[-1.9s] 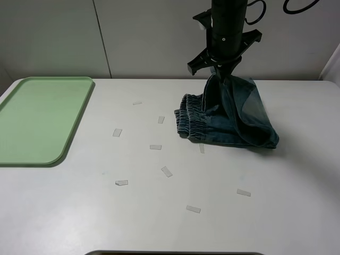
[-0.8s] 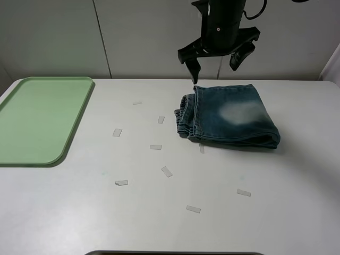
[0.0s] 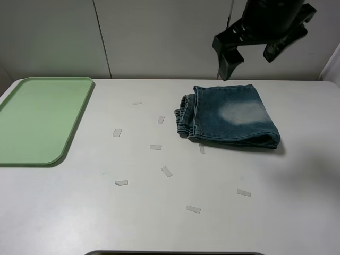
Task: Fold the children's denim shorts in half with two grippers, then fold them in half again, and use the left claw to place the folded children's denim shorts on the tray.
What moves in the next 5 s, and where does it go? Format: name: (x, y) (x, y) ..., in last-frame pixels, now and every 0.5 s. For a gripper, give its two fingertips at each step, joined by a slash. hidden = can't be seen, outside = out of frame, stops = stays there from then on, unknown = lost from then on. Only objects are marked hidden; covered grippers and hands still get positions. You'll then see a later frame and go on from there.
right black gripper: (225, 80)/(269, 62) (253, 124)/(301, 107) (298, 157)/(330, 142) outside outside outside outside outside outside outside outside

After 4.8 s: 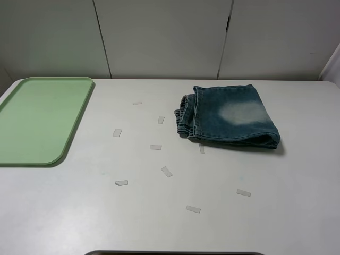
left black gripper: outside outside outside (33, 89)/(63, 91) (107, 104)/(143, 108) (140, 110)/(178, 113) (153, 112)/(189, 110) (169, 120)/(203, 112) (178, 128)/(208, 119) (186, 128)/(210, 119) (194, 127)/(203, 123)

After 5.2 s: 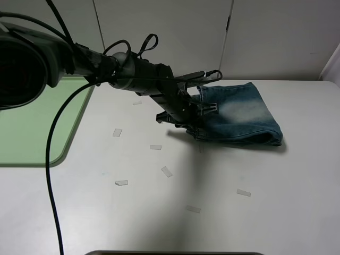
blue denim shorts: (232, 115) (222, 117) (190, 118) (155, 116) (111, 108) (70, 103) (50, 101) (38, 100) (36, 102) (34, 105) (34, 105)
left black gripper: (196, 126)/(201, 124) (185, 121)/(189, 119) (153, 109)/(158, 107) (118, 101)/(123, 99) (74, 93)/(78, 92) (29, 91)/(34, 90) outside outside outside (0, 92)/(19, 88) outside

